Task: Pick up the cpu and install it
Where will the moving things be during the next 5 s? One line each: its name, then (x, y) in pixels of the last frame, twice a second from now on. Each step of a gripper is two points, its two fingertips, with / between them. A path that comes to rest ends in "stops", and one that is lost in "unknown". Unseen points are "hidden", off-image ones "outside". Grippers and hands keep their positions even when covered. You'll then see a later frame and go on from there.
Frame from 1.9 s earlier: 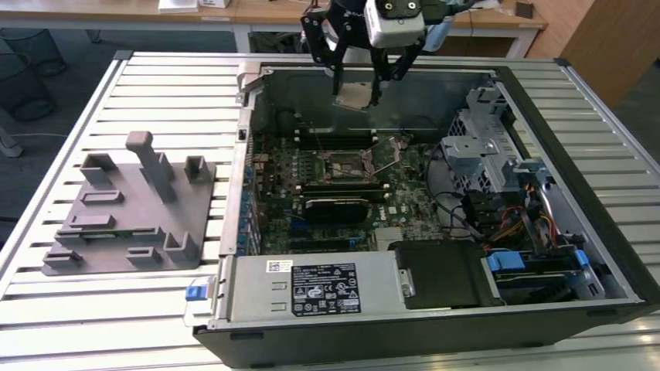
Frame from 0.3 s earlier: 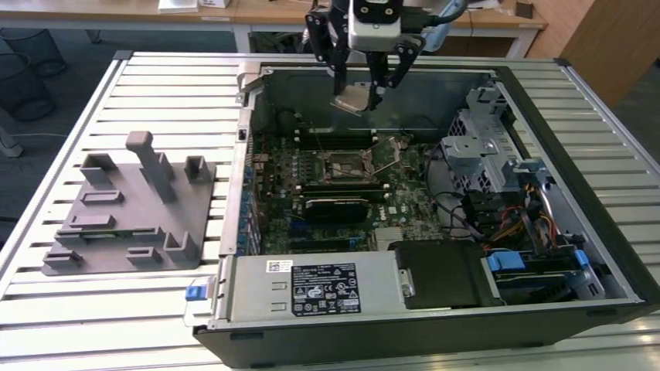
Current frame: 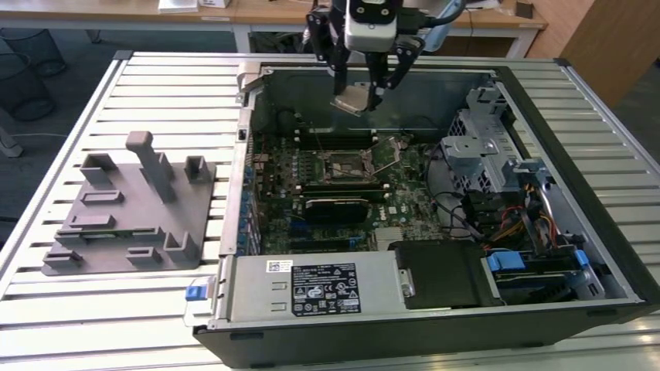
gripper: (369, 113)/(341, 101) (368, 114)/(342, 101) (367, 115)/(342, 101) (367, 116)/(343, 101) (366, 116)/(344, 101) (365, 117)/(344, 101) (364, 119)/(345, 102) (363, 121)/(347, 103) (362, 123)/(347, 104) stops

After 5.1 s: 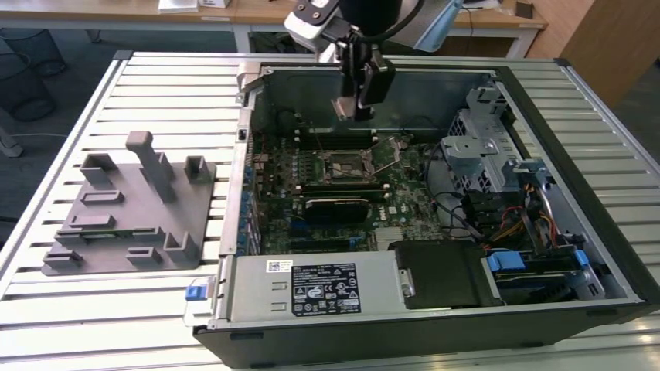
square silver CPU: (352, 106) (351, 106) (351, 106) (351, 106) (351, 107) (351, 108) (351, 110) (351, 112) (351, 114) (352, 116) (352, 120)

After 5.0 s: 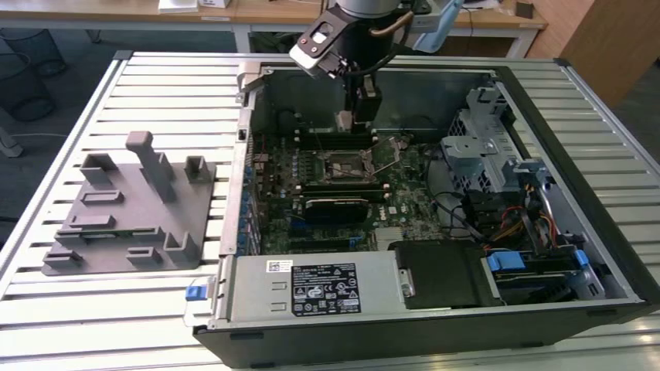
square silver CPU: (352, 120) (351, 122) (350, 125) (350, 128) (350, 131) (350, 134) (350, 135) (349, 136) (349, 139) stops
gripper: (356, 137)/(350, 118) (355, 140)/(350, 121) (355, 142)/(349, 124) (354, 145)/(349, 126) (354, 148)/(349, 130) (353, 151)/(348, 132) (353, 151)/(348, 133) (353, 153)/(348, 135) (352, 155)/(348, 137) (352, 159)/(348, 140) (352, 161)/(348, 143)

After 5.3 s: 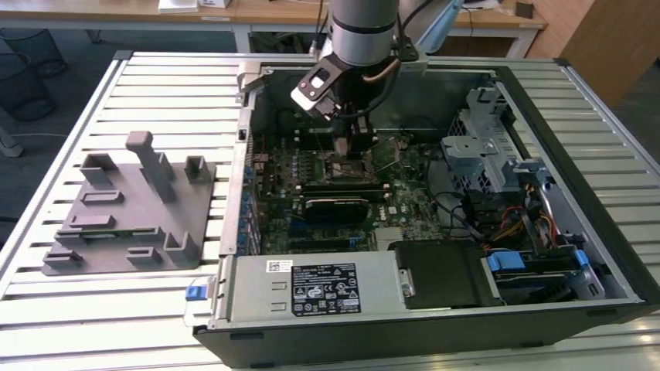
square silver CPU: (349, 145) (349, 148) (349, 150) (349, 154) (349, 156) (349, 158) stops
gripper: (351, 163)/(347, 144) (351, 165)/(347, 147) (352, 167)/(348, 148) (351, 170)/(347, 151) (351, 172)/(347, 153) (350, 174)/(346, 155) (350, 175)/(346, 157) stops

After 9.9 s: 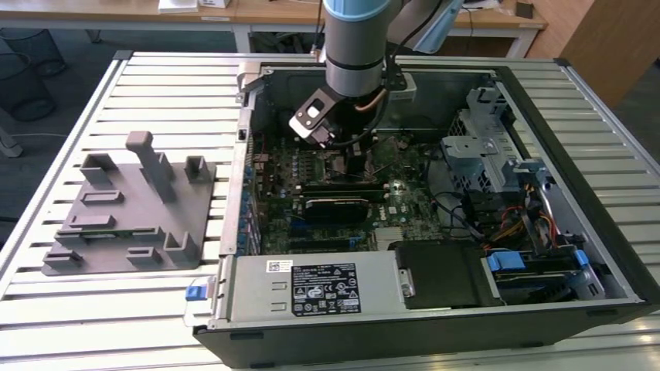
gripper: (349, 181)/(345, 160) (349, 181)/(345, 160) (349, 181)/(345, 160) (349, 180)/(345, 159) (349, 179)/(345, 158) (350, 176)/(346, 155) (349, 171)/(347, 158) (349, 166)/(348, 161) (348, 163)/(348, 163) stops

